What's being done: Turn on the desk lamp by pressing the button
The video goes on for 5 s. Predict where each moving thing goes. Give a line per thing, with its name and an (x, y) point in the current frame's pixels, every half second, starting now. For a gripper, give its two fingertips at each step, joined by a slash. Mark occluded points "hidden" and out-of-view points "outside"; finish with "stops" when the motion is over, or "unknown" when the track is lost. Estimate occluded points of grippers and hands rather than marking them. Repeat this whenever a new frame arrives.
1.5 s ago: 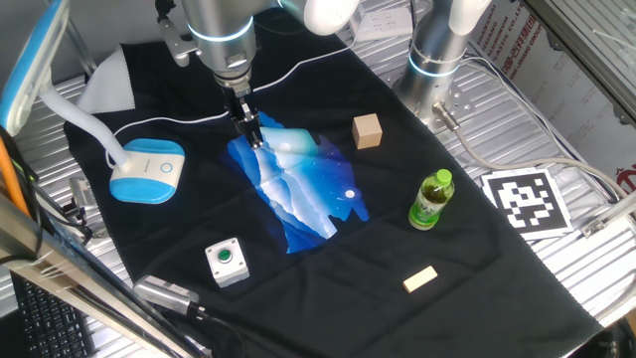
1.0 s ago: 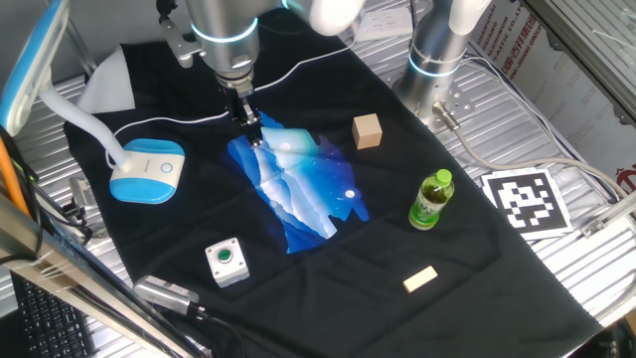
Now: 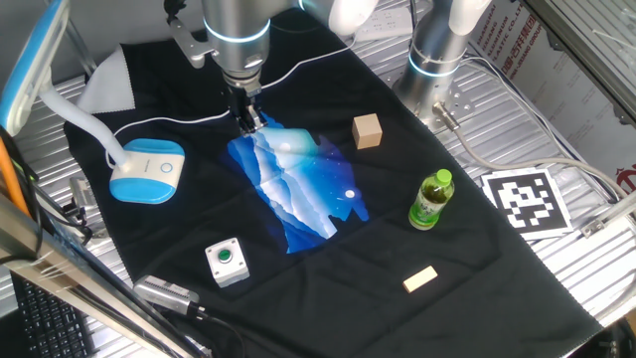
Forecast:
gripper: (246, 134)/(246, 134) (246, 134)/(246, 134) (242, 140)/(242, 140) (233, 145)/(233, 145) (221, 149)/(221, 149) (212, 151)/(212, 151) (204, 154)/(204, 154) (203, 160)/(203, 160) (199, 166)/(199, 166) stops

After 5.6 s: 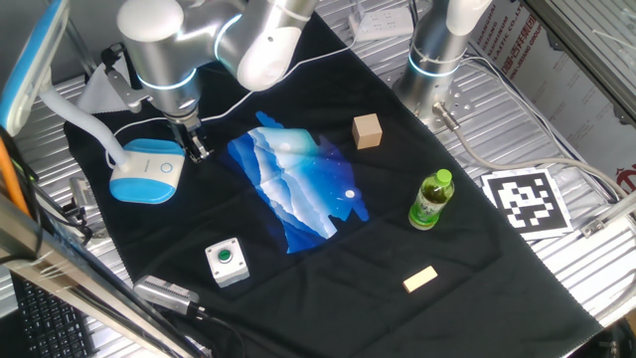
gripper: (198, 162)/(198, 162) (197, 162)/(197, 162) (197, 162)/(197, 162) (198, 161)/(198, 161) (192, 170)/(192, 170) (184, 171)/(184, 171) (181, 172)/(181, 172) (179, 173)/(179, 173) (178, 173)/(178, 173) stops

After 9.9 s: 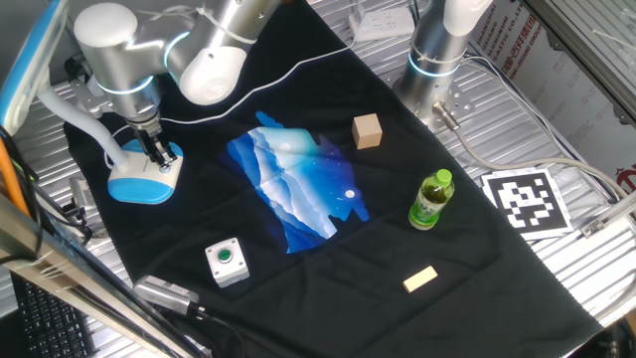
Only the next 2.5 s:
gripper: (166, 170)/(166, 170) (167, 171)/(167, 171) (167, 170)/(167, 170) (172, 167)/(172, 167) (187, 173)/(187, 173) (208, 182)/(208, 182)

